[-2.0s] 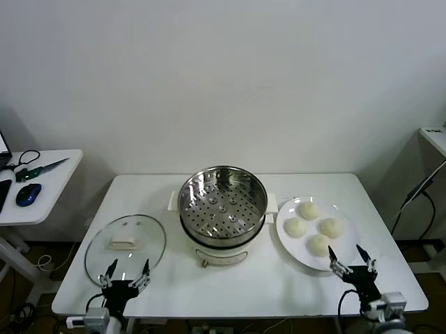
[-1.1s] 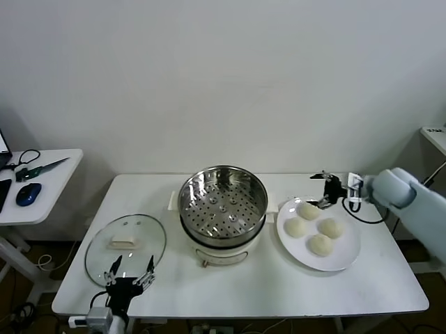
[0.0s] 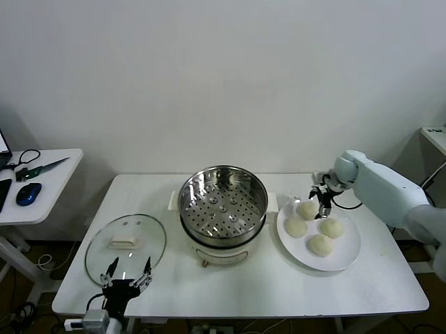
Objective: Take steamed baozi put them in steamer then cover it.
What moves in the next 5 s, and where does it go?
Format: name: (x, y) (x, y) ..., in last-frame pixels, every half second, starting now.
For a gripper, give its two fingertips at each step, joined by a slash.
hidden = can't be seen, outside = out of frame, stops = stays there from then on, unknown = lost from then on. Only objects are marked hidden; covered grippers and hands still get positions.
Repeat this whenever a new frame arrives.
white baozi: (308, 210) (305, 209) (300, 179) (272, 183) (245, 188) (223, 191) stops
robot's left gripper: (118, 258)/(149, 257) (118, 257)/(149, 256) (118, 256)/(150, 256) (118, 253)/(149, 253) (116, 254)/(148, 253) (113, 254)/(145, 252) (113, 252)/(145, 251) (113, 252)/(145, 250) (113, 253)/(144, 251) (108, 255)/(140, 253) (105, 256)/(138, 253)
robot's right gripper: (311, 201)/(316, 222) (310, 203)/(313, 218) (290, 156)/(298, 172) (234, 165)/(253, 175) (221, 186)/(240, 191) (213, 187)/(231, 191) (214, 174)/(239, 182) (290, 171)/(306, 193) (308, 205)/(314, 230) (302, 214)/(305, 237) (297, 219)/(299, 237)

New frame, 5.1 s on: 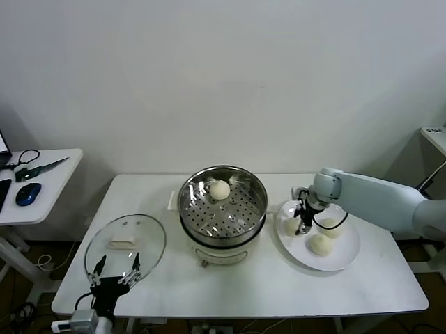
white baozi: (294, 226) (291, 192) (277, 176) (247, 188) (217, 200) (199, 207) stops
white baozi: (320, 244) (320, 244) (320, 244) (320, 244) (320, 244) (320, 244) (320, 244) (320, 244) (320, 244) (318, 239) (306, 214)
robot's right gripper: (297, 219)/(298, 237) (298, 192)/(300, 209) (256, 154)/(259, 174) (213, 181)/(216, 201) (202, 196)/(204, 214) (206, 191)/(210, 215) (283, 183)/(291, 208) (325, 218)/(332, 243) (323, 230)/(328, 255) (319, 237)/(323, 256) (308, 197)/(315, 216)

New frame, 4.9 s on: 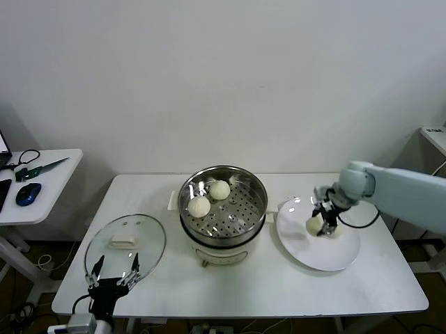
white baozi: (316, 225) (267, 168) (233, 204) (222, 221) (220, 225) stops
white baozi: (331, 228) (331, 228) (331, 228) (331, 228) (331, 228) (331, 228) (331, 228) (331, 228) (304, 211) (278, 194) (254, 185)
robot's right gripper: (313, 212)/(319, 230) (251, 165)/(267, 182) (218, 207)/(239, 215) (211, 227)/(233, 231) (223, 197)/(250, 206) (310, 176)/(325, 199) (335, 206)/(343, 230) (332, 217)/(339, 239) (333, 214)/(337, 232) (299, 164)/(303, 183) (251, 180)/(257, 200)

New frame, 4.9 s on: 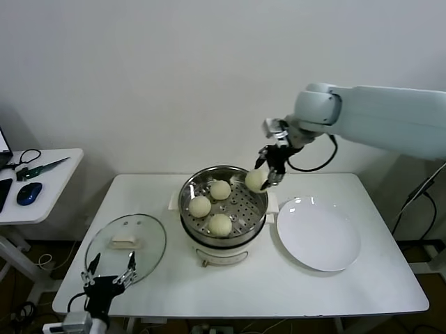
white baozi: (256, 181) (245, 199) (242, 206) stops
glass lid with white handle: (125, 250) (125, 250) (125, 250) (125, 250) (125, 250) (125, 250) (125, 250) (125, 250) (125, 250) (124, 244) (121, 229)
robot's left gripper: (100, 254)/(133, 252) (98, 253)/(132, 250) (98, 252)/(132, 249) (96, 251)/(130, 248) (97, 246)/(131, 245) (71, 240)/(108, 243) (91, 242)/(108, 253) (105, 242)/(113, 255) (112, 228)/(119, 242) (116, 227)/(120, 236) (120, 231)/(121, 233)
robot's right gripper: (256, 174)/(262, 194) (244, 193)/(250, 212) (240, 194)/(248, 216) (250, 161)/(252, 186) (295, 127)/(279, 147) (339, 154)/(314, 164) (370, 229)/(342, 231) (375, 256)/(346, 256) (378, 265)/(349, 264) (376, 267)/(347, 265) (374, 265)/(345, 264)

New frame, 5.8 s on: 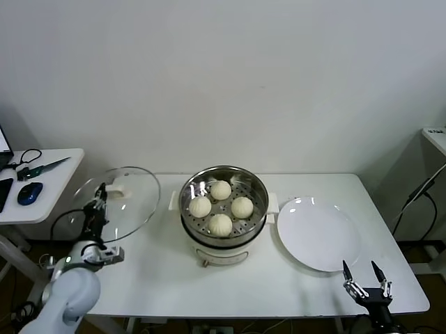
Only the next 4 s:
glass lid with white handle: (115, 205) (164, 193) (213, 193) (228, 197) (225, 201) stops
robot's left gripper: (102, 184)/(103, 186) (151, 168)/(152, 170) (205, 168)/(206, 170) (224, 173)/(225, 175) (220, 177)/(220, 178) (218, 179)/(219, 181) (218, 179)/(219, 185) (206, 177)/(214, 196) (145, 182)/(173, 197)
robot's right gripper: (370, 264)/(341, 263) (367, 261)/(338, 261) (366, 260)/(337, 259) (370, 259)/(341, 258) (371, 260)/(342, 259) (371, 260)/(342, 258) (370, 260)/(341, 258) (368, 259)/(339, 256) (363, 252)/(334, 250)

